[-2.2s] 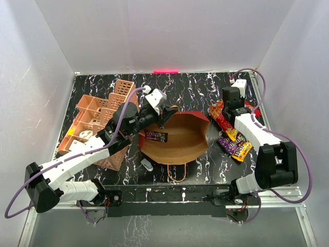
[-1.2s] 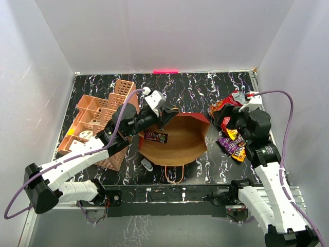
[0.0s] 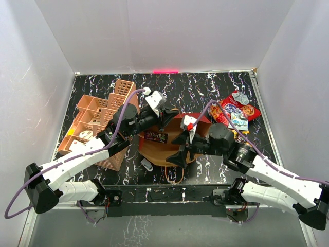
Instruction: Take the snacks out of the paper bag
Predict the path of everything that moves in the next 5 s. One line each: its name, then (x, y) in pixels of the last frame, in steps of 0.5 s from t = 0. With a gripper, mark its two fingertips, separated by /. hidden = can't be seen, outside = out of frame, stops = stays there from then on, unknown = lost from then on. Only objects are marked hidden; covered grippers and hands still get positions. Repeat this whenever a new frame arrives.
red paper bag: (174, 139) (172, 141) (171, 145) (169, 145) (164, 144) (164, 143) (165, 141) (166, 141) stops
robot's left gripper: (179, 112)/(179, 112) (178, 111)/(178, 111) (179, 122)/(179, 122) (177, 130)/(177, 130) (180, 129)/(180, 129) (173, 116)/(173, 116) (176, 117)/(176, 117) (177, 113)/(177, 113) (176, 113)/(176, 113) (177, 119)/(177, 119) (178, 123)/(178, 123)
robot's right gripper: (167, 158)/(172, 142) (168, 156)/(171, 146) (166, 159)/(167, 152) (164, 163)/(165, 157) (163, 150)/(163, 147) (163, 160)/(164, 154) (160, 157)/(161, 151) (159, 146)/(159, 142) (154, 142)/(154, 138) (152, 138)/(154, 132) (152, 132)/(153, 129)

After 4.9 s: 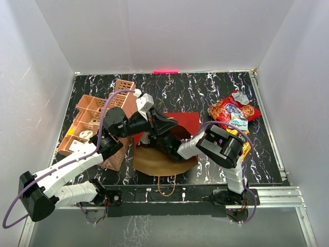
red paper bag: (166, 144) (168, 143) (168, 140) (166, 139) (165, 134) (165, 128) (164, 122) stops
purple-brown M&M's packet: hidden hidden (154, 143) (164, 140) (181, 124) (198, 106) (215, 88) hidden hidden (214, 134) (214, 134)
robot's left gripper: (178, 123)/(178, 123) (171, 119)/(171, 119) (169, 116)/(169, 116) (171, 103)/(171, 103) (175, 98)/(175, 98) (179, 90)/(179, 90) (162, 93)/(162, 93) (154, 93)/(156, 93) (141, 89)/(155, 87) (120, 85)/(139, 88) (118, 89)/(137, 92)
robot's right gripper: (151, 133)/(153, 129) (155, 134)/(155, 133) (159, 141)/(159, 141) (169, 142)/(170, 141) (186, 123)/(187, 123) (221, 97)/(222, 97) (220, 98)/(221, 98) (214, 100)/(215, 100) (221, 106)/(222, 106) (217, 131)/(217, 131) (211, 134)/(219, 134)

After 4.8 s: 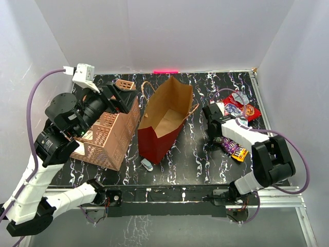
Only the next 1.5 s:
robot's left gripper: (118, 88)/(136, 91) (113, 92)/(132, 95) (96, 88)/(118, 90) (95, 87)/(117, 90)
robot's right gripper: (215, 134)/(216, 134) (206, 125)/(222, 126) (237, 100)/(256, 97) (243, 97)/(263, 97)

